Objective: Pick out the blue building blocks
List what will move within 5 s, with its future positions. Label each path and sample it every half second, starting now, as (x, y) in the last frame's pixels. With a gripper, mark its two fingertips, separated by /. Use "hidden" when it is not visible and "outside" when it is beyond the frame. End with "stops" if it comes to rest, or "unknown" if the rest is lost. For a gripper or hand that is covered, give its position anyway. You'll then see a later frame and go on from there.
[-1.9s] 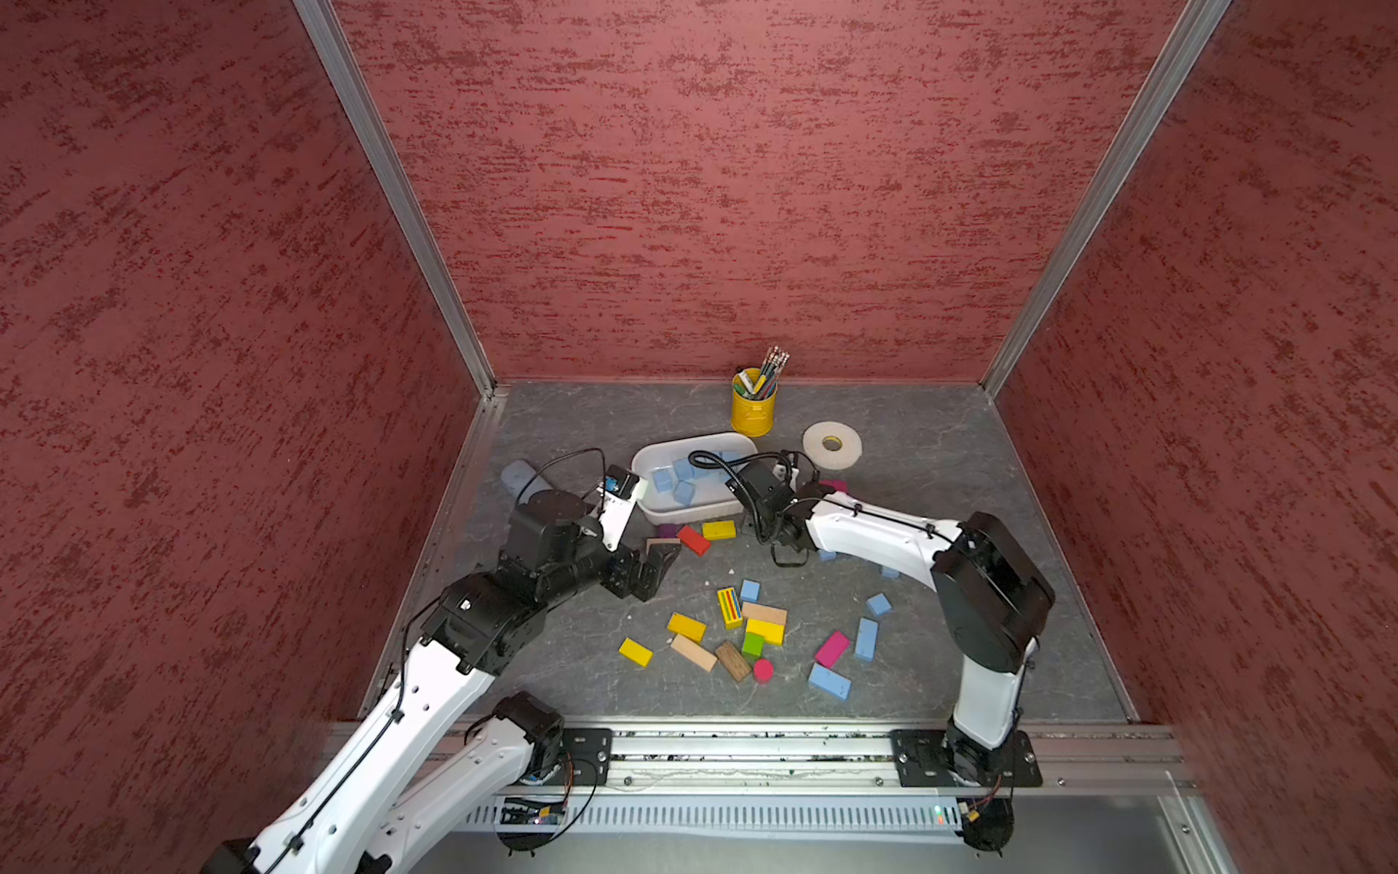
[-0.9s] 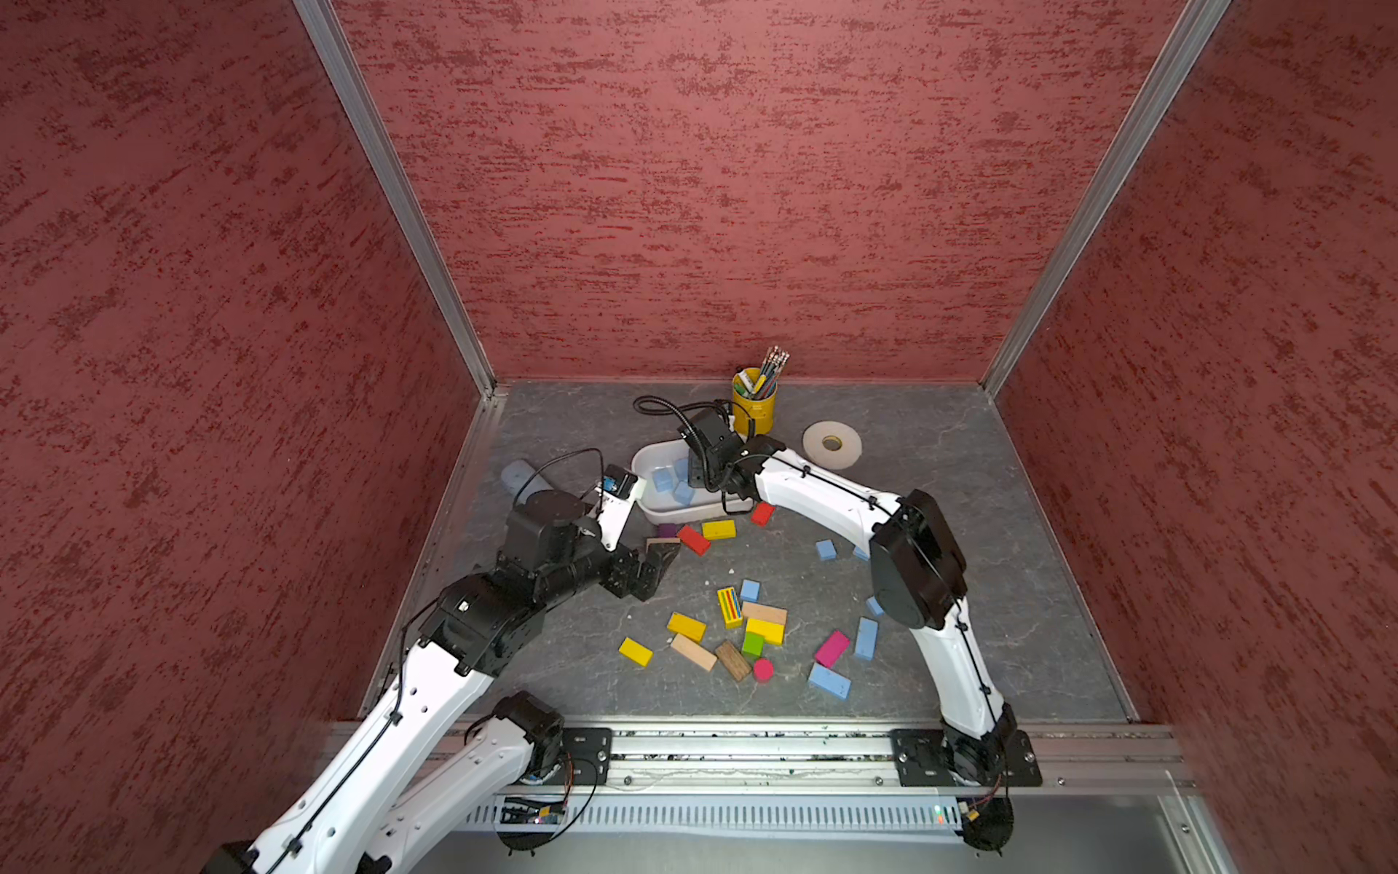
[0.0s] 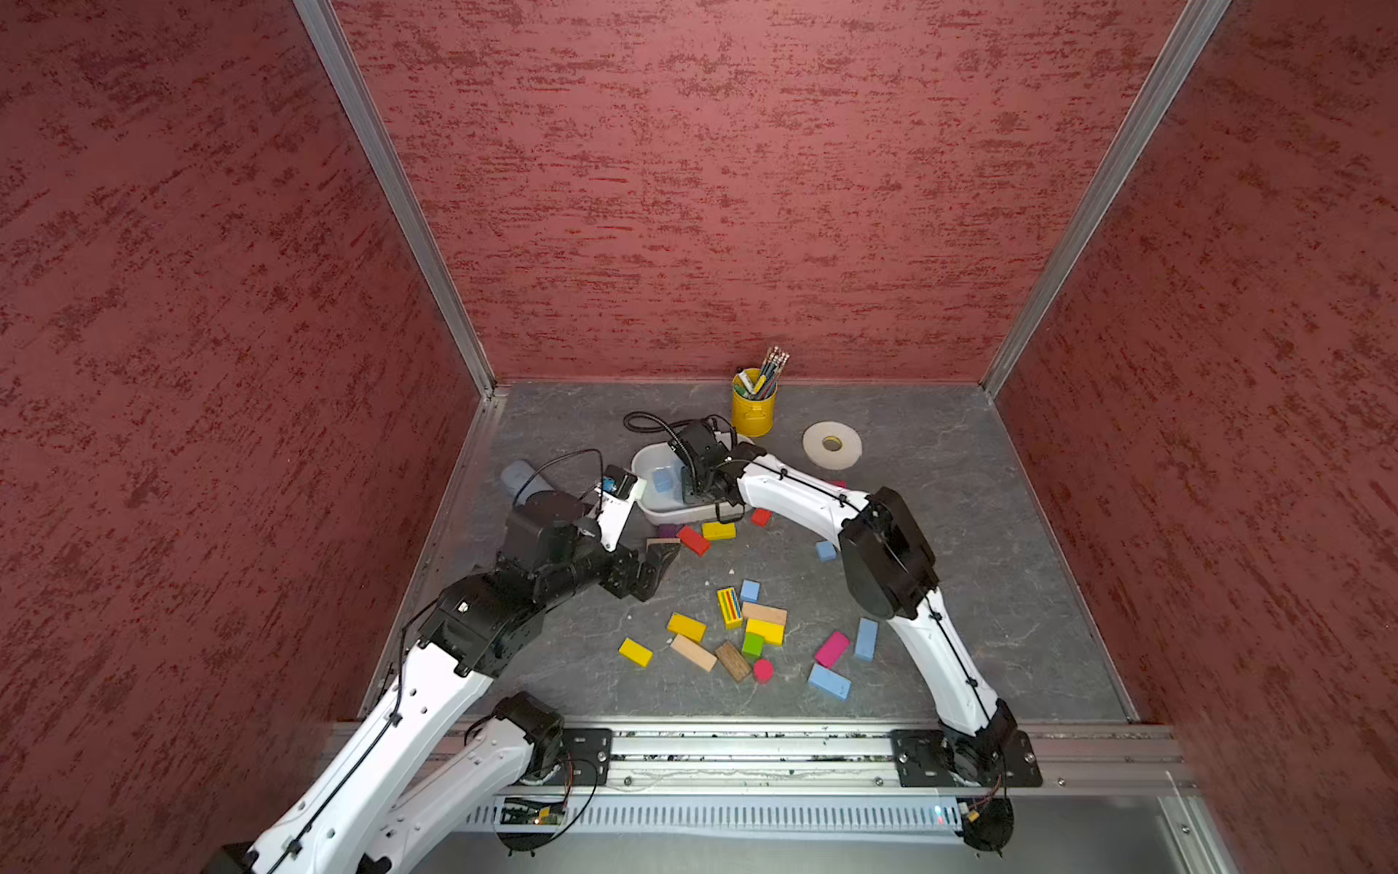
robot's right gripper: (692, 485)/(721, 482) (686, 486)/(723, 482) (685, 466)/(728, 463) (717, 470)/(766, 467) (768, 481)/(820, 484) (824, 509)/(878, 521) (872, 527)/(920, 547) (875, 547)/(917, 565) (874, 556)/(909, 570) stops

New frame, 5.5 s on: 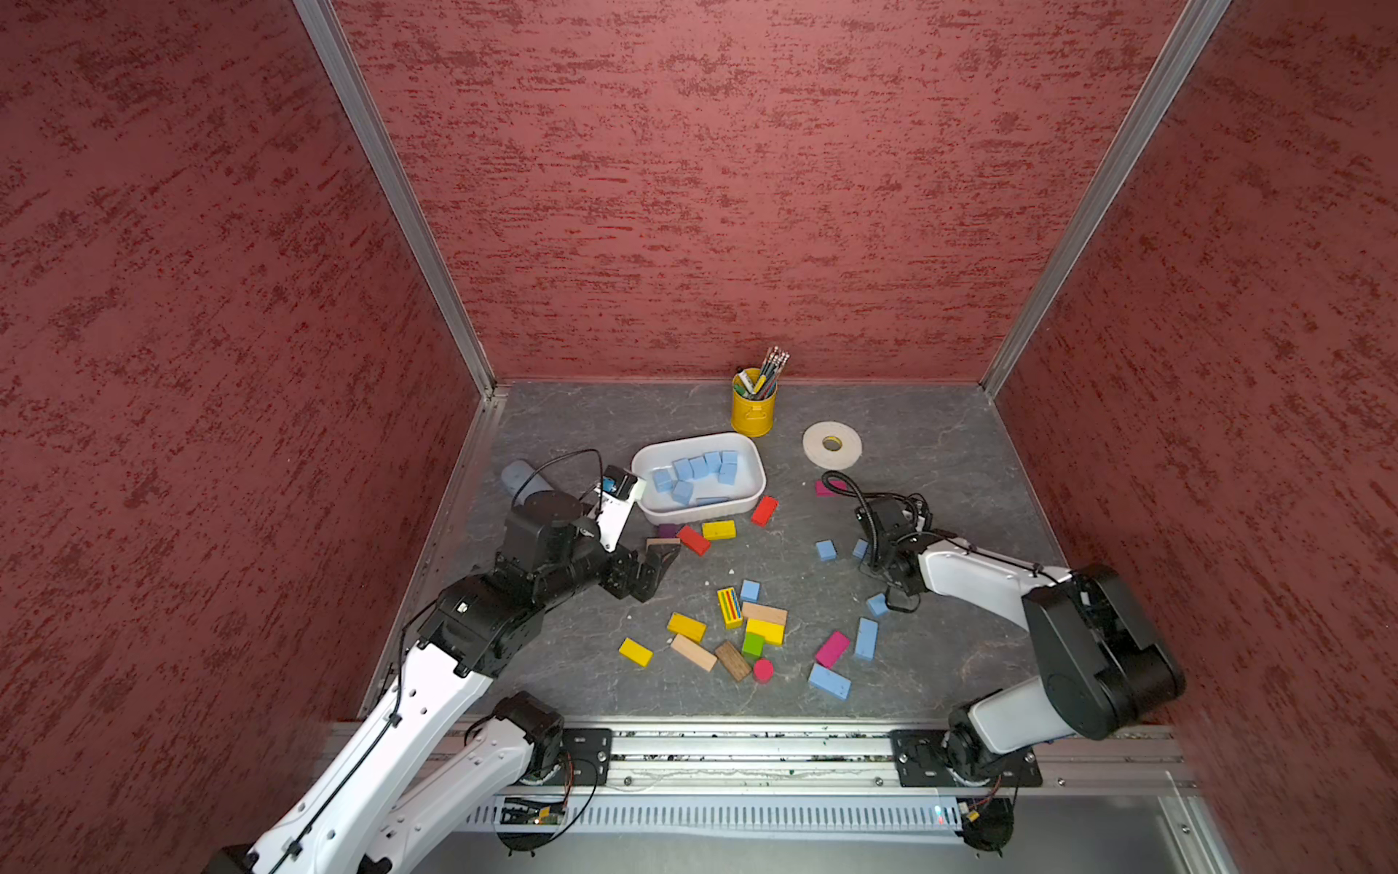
light blue block: hidden hidden hidden (823, 485) (771, 469) (742, 475) (741, 483) stops
robot's right gripper: (882, 562)/(896, 568) (878, 548)/(892, 555) (852, 521)/(865, 527) (817, 497)/(828, 502) (761, 477)/(772, 479) (733, 474)/(744, 475) (737, 478)/(749, 479) (735, 476)/(751, 478) (732, 476)/(755, 478) (755, 461)/(785, 464) (797, 508)/(830, 512)

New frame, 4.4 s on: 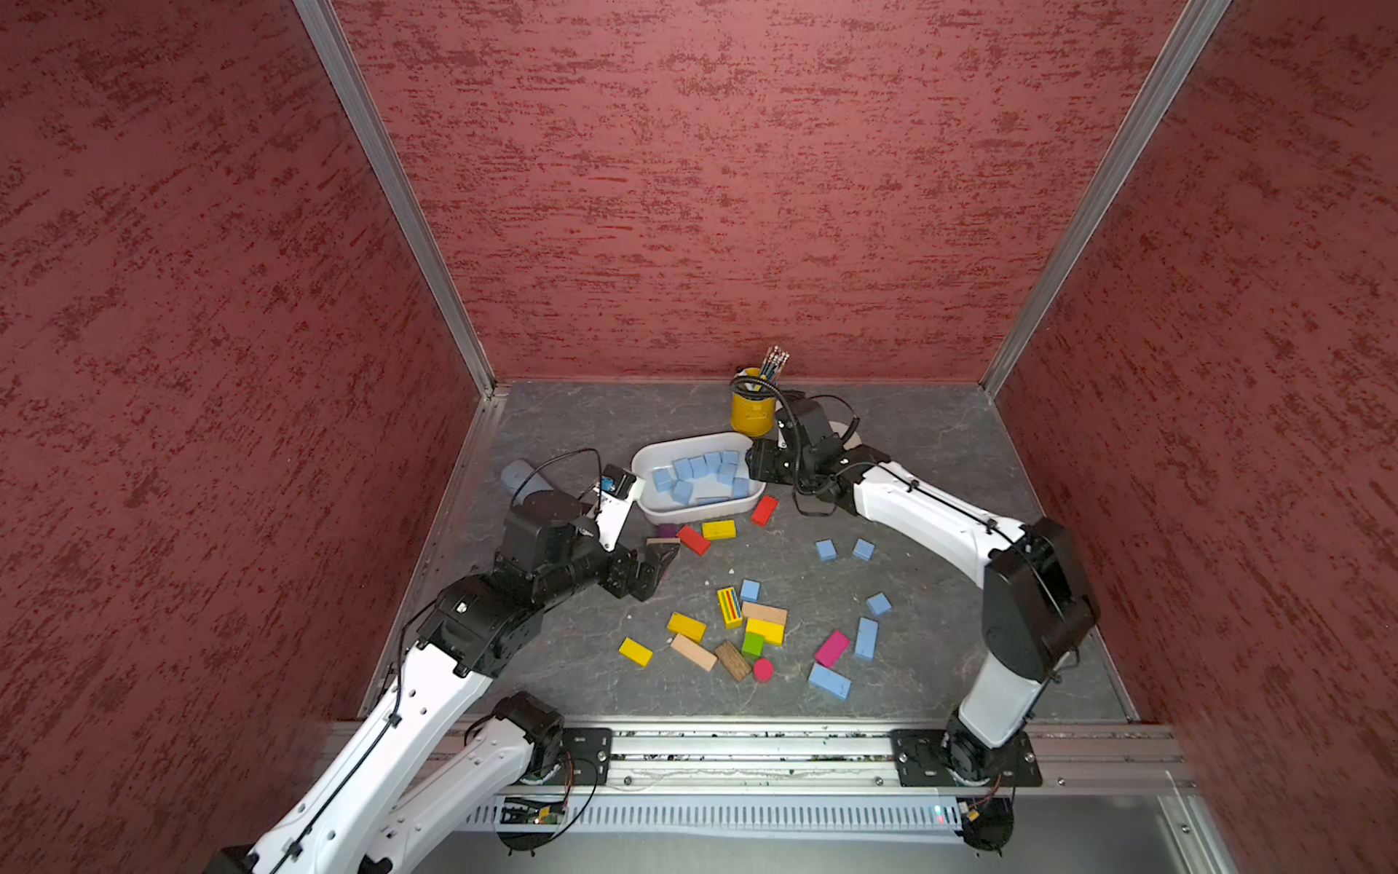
long light blue block: (865, 638) (865, 638) (865, 638) (865, 638) (865, 638) (865, 638) (862, 629) (855, 611) hidden hidden hidden
robot's left gripper: (626, 516)/(677, 548) (626, 516)/(677, 548) (626, 516)/(677, 548) (628, 517)/(678, 549) (651, 526)/(693, 568) (671, 537)/(704, 585) stops
robot's right gripper: (747, 457)/(775, 460) (790, 502)/(823, 506) (819, 540)/(853, 547) (842, 581)/(874, 591) (855, 610)/(883, 622) (854, 623)/(878, 633) (857, 631)/(872, 636) (853, 618)/(868, 623) (830, 559)/(844, 562) (788, 504)/(802, 505) (746, 463)/(760, 463)

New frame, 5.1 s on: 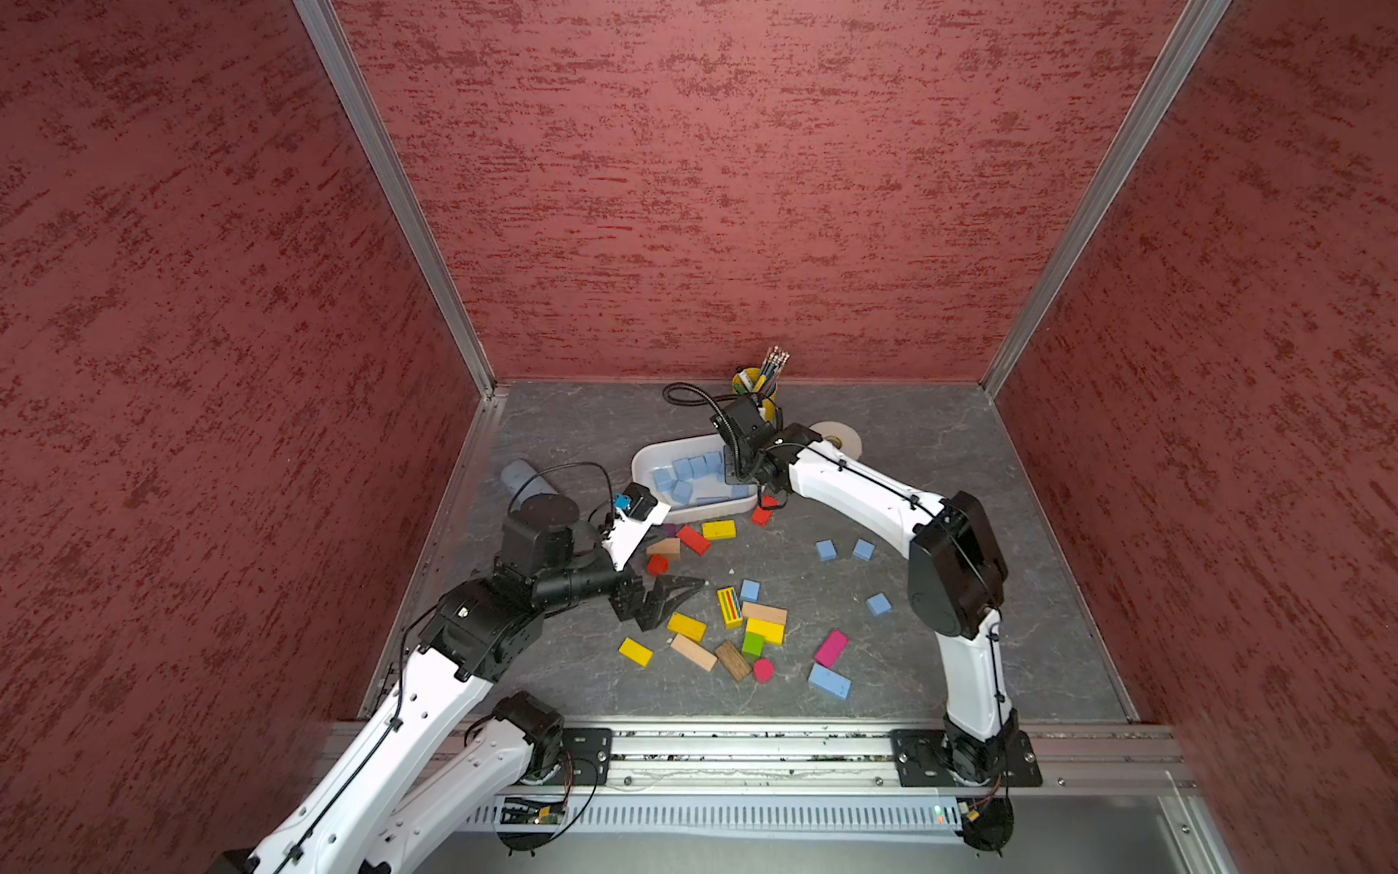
robot's right gripper: (744, 460)/(757, 459) (736, 452)/(748, 451) (741, 461)/(754, 459) (731, 460)/(758, 457) (734, 438)/(771, 437) (769, 473)/(812, 475) (794, 529)/(837, 533) (807, 573)/(850, 580) (801, 619)/(849, 628) (801, 662)/(853, 672) (807, 677)/(858, 691)

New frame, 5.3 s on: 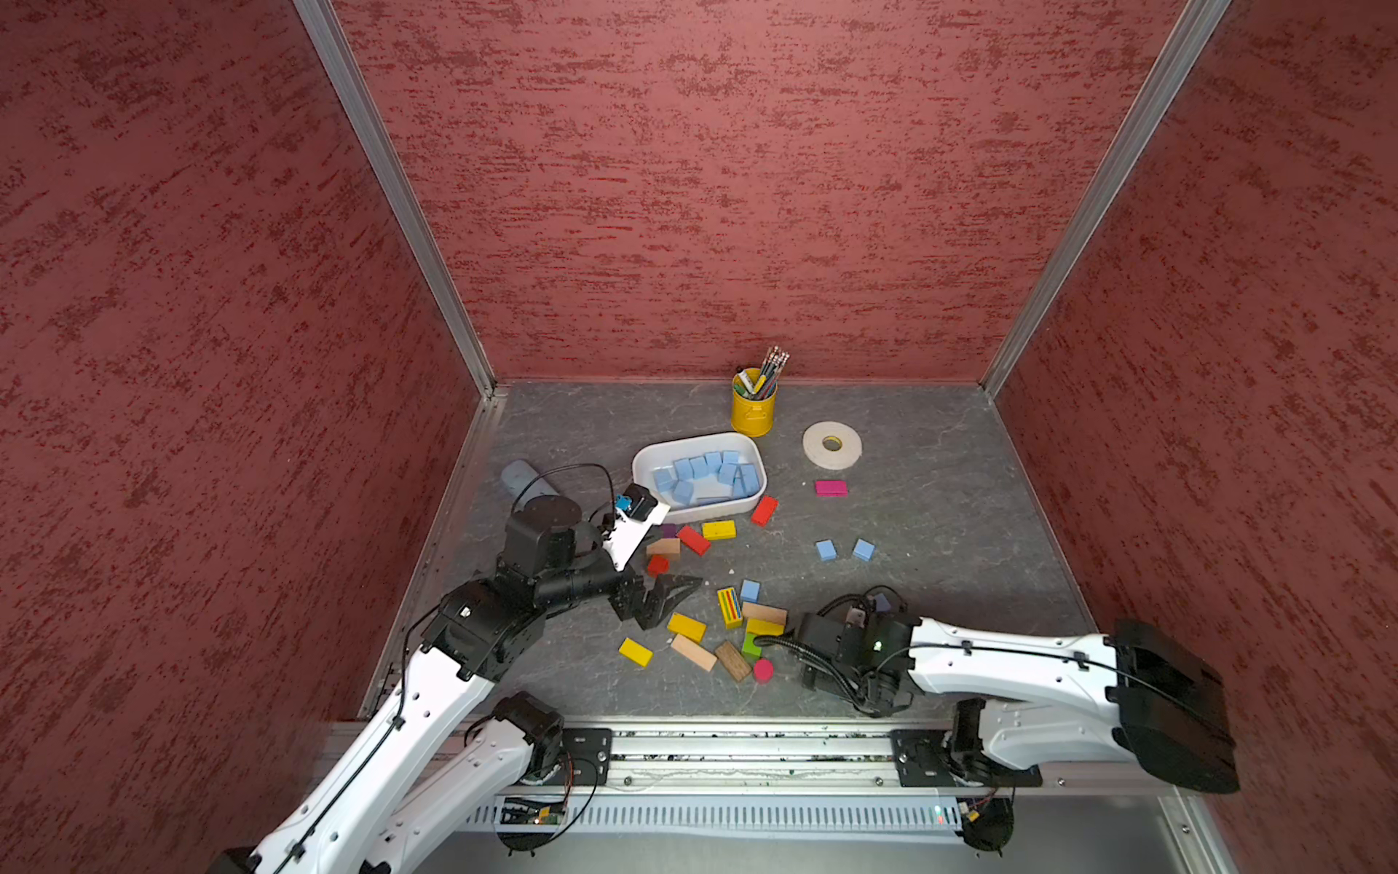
long light blue block: (830, 682) hidden hidden hidden hidden hidden hidden hidden hidden hidden (708, 489)
robot's right gripper: (812, 678)/(861, 693) (813, 682)/(856, 695) (806, 677)/(842, 686) (783, 633)/(818, 640) (757, 562)/(790, 565) (727, 494)/(759, 494) (703, 468)/(733, 466) (698, 484)/(727, 479) (693, 489)/(729, 484) (689, 481)/(731, 476) (711, 469)/(757, 466)

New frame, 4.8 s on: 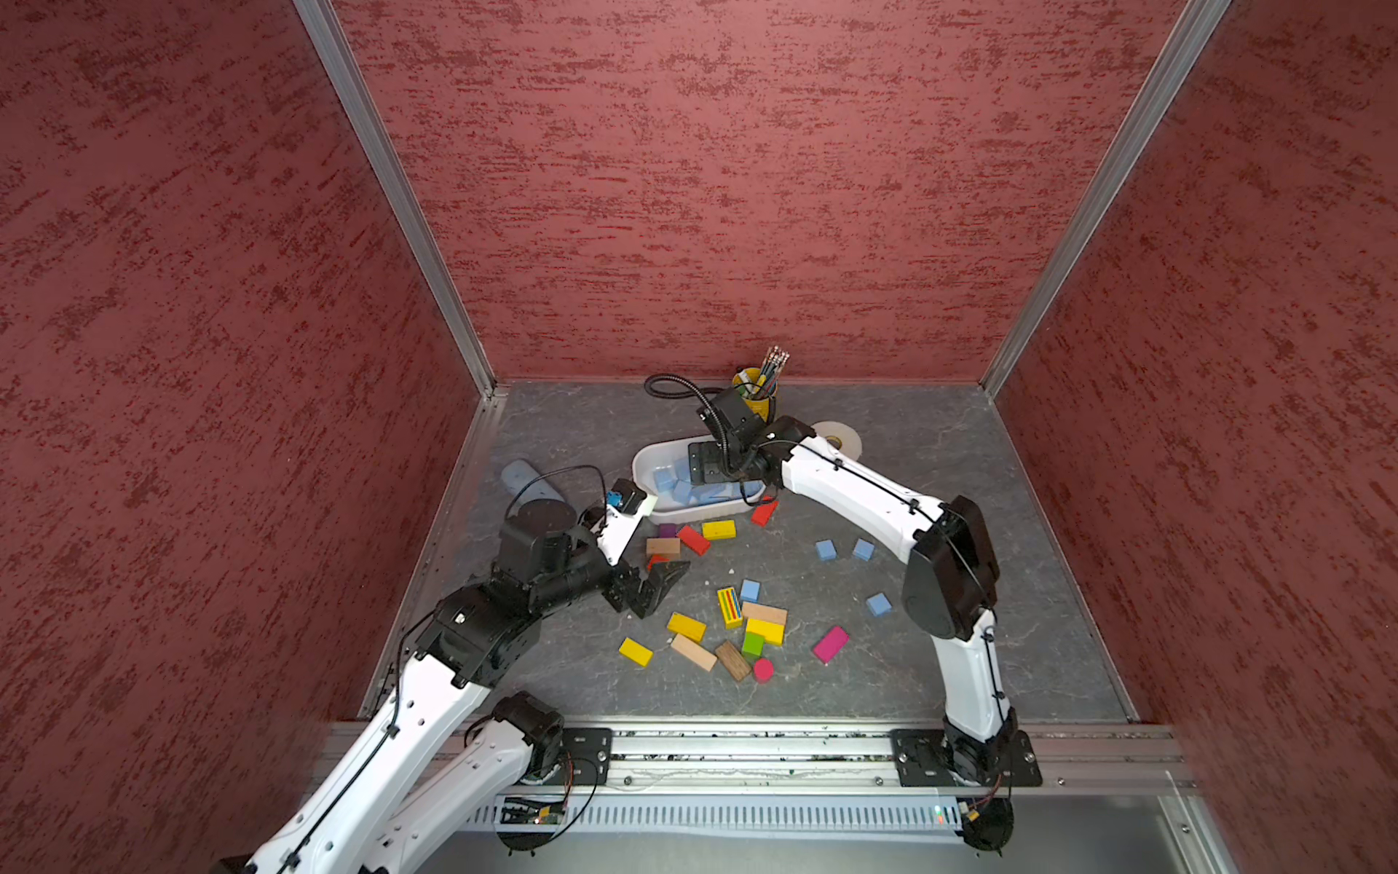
robot's right gripper: (697, 464)/(742, 460) (731, 500)/(775, 500) (745, 551)/(780, 554) (737, 569)/(767, 572) (742, 581)/(769, 583) (740, 588)/(766, 589) (743, 588)/(761, 588) (748, 587)/(762, 586) (732, 551)/(746, 550) (712, 502)/(726, 501) (700, 479)/(713, 478)

